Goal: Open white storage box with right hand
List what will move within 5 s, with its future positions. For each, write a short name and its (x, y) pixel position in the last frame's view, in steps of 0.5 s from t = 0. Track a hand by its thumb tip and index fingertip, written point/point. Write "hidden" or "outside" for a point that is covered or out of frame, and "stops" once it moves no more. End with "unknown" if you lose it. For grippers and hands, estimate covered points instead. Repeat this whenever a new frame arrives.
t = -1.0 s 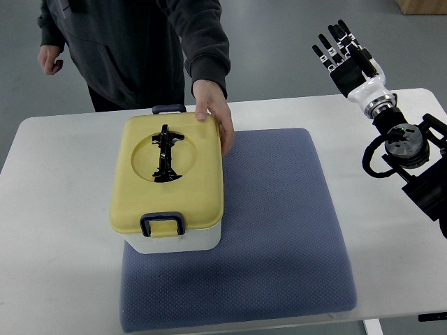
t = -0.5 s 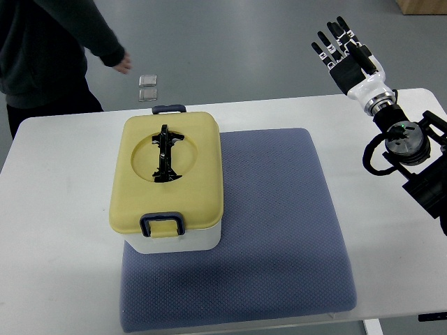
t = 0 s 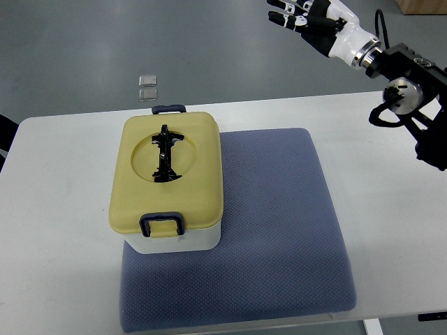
yellow lid with black handle: (168, 172) (168, 172) (168, 172) (168, 172) (168, 172) (154, 161) (213, 107) (279, 122) (298, 167) (289, 194) (295, 200)
white and black robot hand: (296, 23)/(269, 1) (238, 101)/(187, 52) (207, 122)/(152, 78) (188, 152)/(136, 107) (171, 153)/(121, 121) (155, 128)/(134, 126) (215, 69)/(193, 65) (283, 87)/(263, 83) (309, 138)/(291, 136) (299, 170)/(275, 156) (299, 156)/(260, 107)

